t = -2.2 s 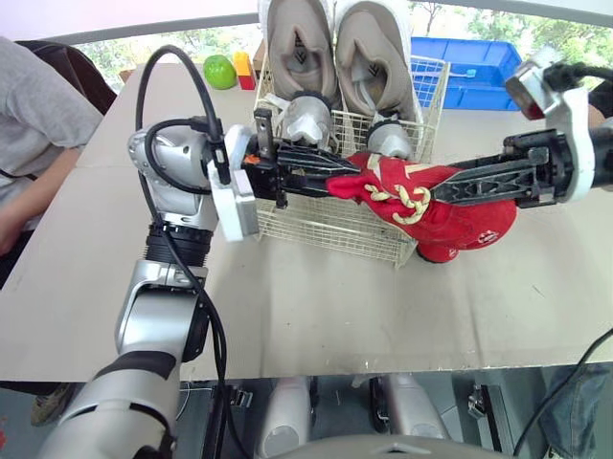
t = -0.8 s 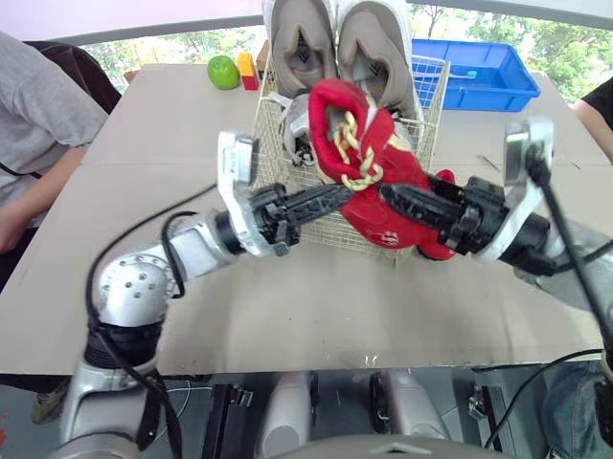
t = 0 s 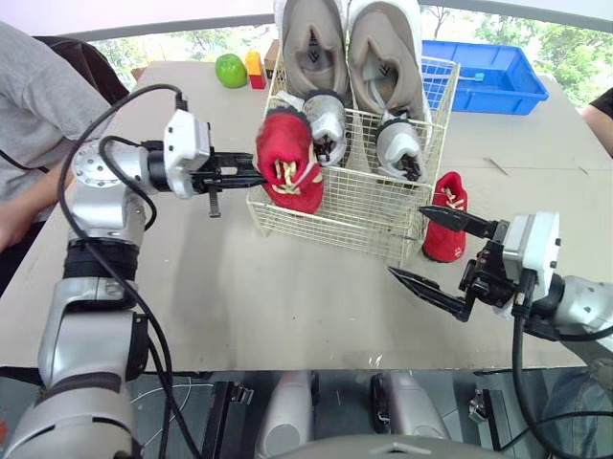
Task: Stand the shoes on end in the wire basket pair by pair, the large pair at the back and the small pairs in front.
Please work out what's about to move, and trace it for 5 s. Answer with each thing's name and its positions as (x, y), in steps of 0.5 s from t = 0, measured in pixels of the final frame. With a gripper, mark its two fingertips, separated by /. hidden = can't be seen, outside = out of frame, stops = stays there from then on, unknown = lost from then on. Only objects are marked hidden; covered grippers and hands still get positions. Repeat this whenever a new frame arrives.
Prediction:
small red shoe: (288, 161) (300, 184) (307, 184) (311, 186) (295, 177) (283, 174) (286, 176) (280, 171) (273, 171) (265, 172) (261, 174)
small red shoe: (442, 216) (442, 216) (442, 216) (442, 216) (442, 216) (442, 216) (442, 216) (442, 216) (442, 216) (442, 216) (489, 164)
left gripper: (270, 166)/(269, 179) (262, 168)/(262, 195) (276, 164)/(282, 192) (296, 165)/(303, 190) (278, 165)/(280, 173) (263, 165)/(267, 170) (250, 160)/(263, 164) (242, 158)/(267, 166) (286, 198)/(306, 218) (329, 237)/(346, 270) (341, 241)/(355, 273)
right gripper: (418, 208)/(387, 268) (423, 228)/(394, 278) (440, 210)/(411, 257) (423, 222)/(402, 284) (419, 226)/(399, 291) (414, 224)/(396, 287) (424, 221)/(402, 275) (444, 214)/(422, 250) (446, 211)/(434, 231) (448, 208)/(446, 212) (507, 164)/(503, 171)

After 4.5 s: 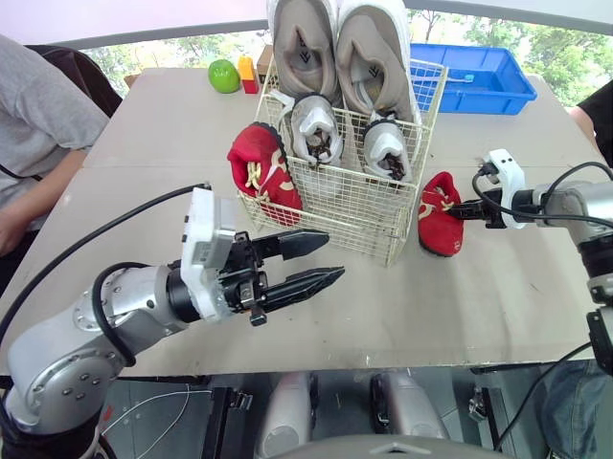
small red shoe: (265, 172) (261, 174) (261, 175) (262, 174) (262, 174) (261, 174) (261, 174) (268, 173) (279, 172) (294, 173) (285, 174)
small red shoe: (442, 216) (489, 164) (447, 160) (383, 168) (361, 177) (349, 186) (338, 194) (354, 198) (382, 198) (414, 185) (396, 184)
cream wire basket: (342, 164) (337, 166) (337, 166) (339, 166) (339, 165) (339, 165) (339, 165) (344, 164) (351, 162) (358, 154) (350, 153)
left gripper: (329, 237)/(346, 270) (341, 241)/(355, 273) (314, 238)/(327, 268) (277, 233)/(290, 261) (270, 241)/(282, 268) (270, 252)/(281, 279) (269, 263)/(281, 289) (273, 262)/(285, 288) (278, 258)/(290, 284) (279, 255)/(290, 280) (284, 259)/(295, 283)
right gripper: (448, 208)/(446, 212) (507, 164)/(503, 171) (469, 164)/(463, 173) (408, 175)/(398, 187) (381, 174)/(366, 194) (362, 170)/(343, 200) (344, 166)/(319, 206) (366, 175)/(349, 201) (402, 185)/(394, 195) (434, 191)/(429, 198) (412, 185)/(406, 190)

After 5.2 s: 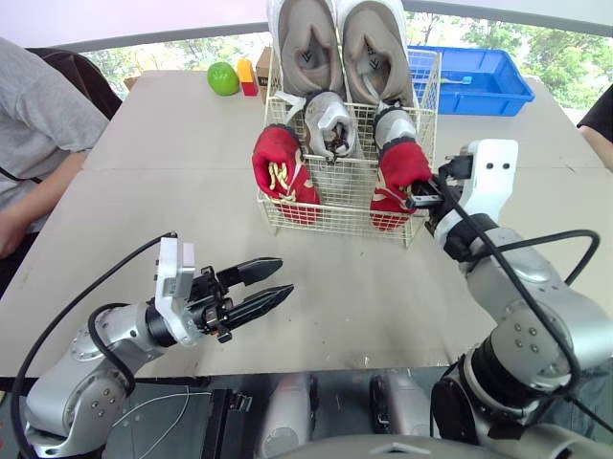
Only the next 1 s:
left gripper: (283, 262)/(294, 286) (285, 259)/(297, 284) (293, 248)/(306, 268)
right gripper: (417, 183)/(411, 188) (421, 187)/(416, 193) (437, 194)/(407, 227)

